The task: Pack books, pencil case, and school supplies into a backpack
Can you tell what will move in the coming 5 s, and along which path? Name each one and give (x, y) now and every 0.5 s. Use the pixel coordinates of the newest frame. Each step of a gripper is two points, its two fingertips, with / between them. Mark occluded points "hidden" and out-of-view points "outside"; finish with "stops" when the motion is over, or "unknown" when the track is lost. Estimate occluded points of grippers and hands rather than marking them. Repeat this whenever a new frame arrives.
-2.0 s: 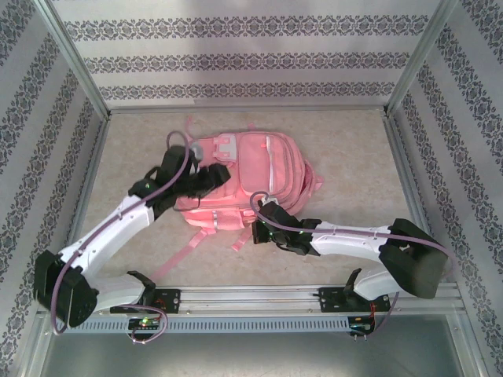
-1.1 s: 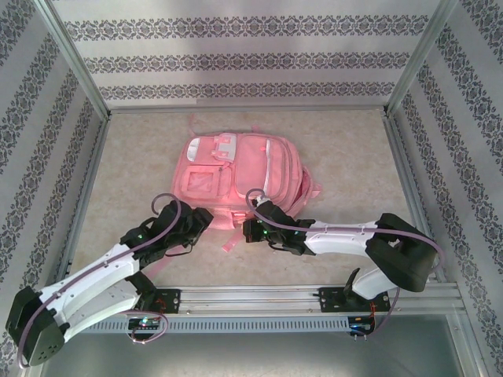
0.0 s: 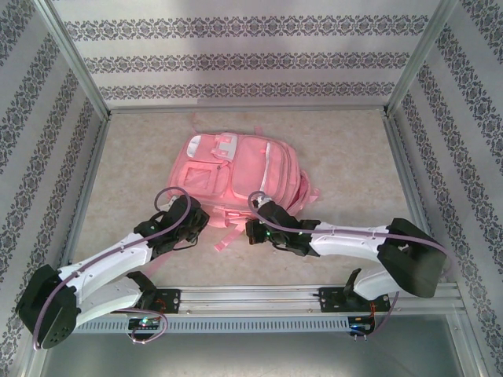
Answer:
robot's left gripper: (209, 217)/(209, 217) (207, 217)/(208, 217) (213, 215)/(213, 214) (218, 213)/(219, 212) stops
robot's right gripper: (247, 226)/(247, 226) (253, 229)/(260, 227) (240, 227)/(250, 224) (245, 224)/(258, 221) (247, 221)/(260, 217) (252, 223)/(257, 221) (258, 221)/(260, 221) (257, 224)/(258, 223) (258, 226)/(258, 226) (263, 223)/(264, 223) (284, 220)/(285, 220)

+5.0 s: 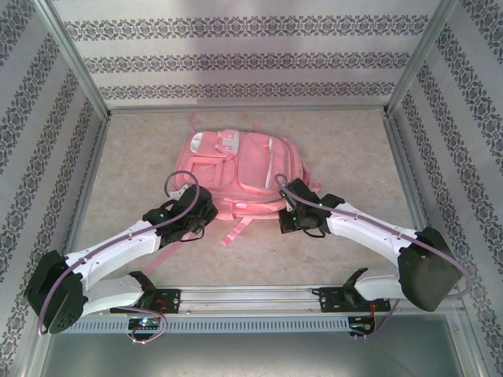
pink backpack: (241, 174) (239, 174) (251, 172) (261, 170) (261, 170) (262, 170) (260, 172) (255, 171) (249, 170) stops
robot's left gripper: (216, 210)/(216, 210) (212, 203)/(212, 202) (211, 192)/(222, 185) (212, 212)/(223, 200) (230, 210)/(236, 204) (238, 207)/(238, 207) (233, 206)/(233, 206) (220, 201)/(220, 200) (202, 197)/(211, 188) (211, 216)/(221, 206) (221, 211)/(223, 209)
robot's right gripper: (284, 221)/(284, 220) (286, 219)/(287, 219) (249, 232)/(249, 232) (236, 227)/(237, 227) (239, 227)/(240, 227) (244, 227)/(245, 227) (262, 230)/(263, 230) (280, 230)/(280, 230) (246, 228)/(246, 228) (231, 225)/(232, 225) (233, 226)/(233, 226)

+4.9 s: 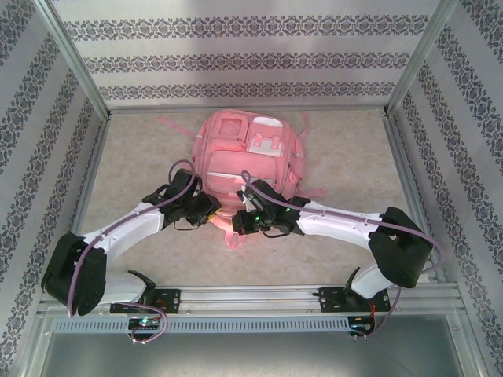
robot's left gripper: (220, 213)/(224, 209) (222, 209)/(222, 209) (220, 208)/(220, 207) (221, 198)/(224, 196) (207, 197)/(218, 189) (219, 214)/(232, 201) (228, 207)/(228, 207) stops
robot's right gripper: (232, 226)/(233, 226) (242, 226)/(242, 226) (266, 222)/(266, 222) (269, 223)/(269, 223) (246, 230)/(247, 230) (242, 229)/(243, 229) (243, 228)/(243, 228) (246, 227)/(246, 227) (253, 226)/(254, 226) (263, 222)/(264, 222) (278, 216)/(279, 216)

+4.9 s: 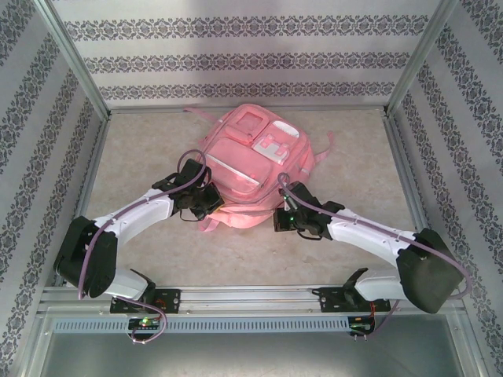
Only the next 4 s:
pink backpack: (252, 166) (252, 166) (252, 166) (252, 167) (245, 172) (245, 182) stops
robot's left gripper: (224, 205)/(225, 204) (224, 205)/(224, 205) (224, 206)/(225, 205) (227, 208)/(228, 207) (241, 220)/(242, 219) (257, 232)/(261, 230) (241, 202)/(265, 205) (167, 166)/(194, 173) (150, 179)/(176, 179)
robot's right gripper: (275, 219)/(276, 219) (287, 210)/(287, 210) (286, 204)/(297, 207) (314, 195)/(314, 195) (294, 176)/(296, 178) (297, 165)/(309, 171) (284, 157)/(313, 157) (305, 151)/(335, 147) (335, 174)/(362, 177)

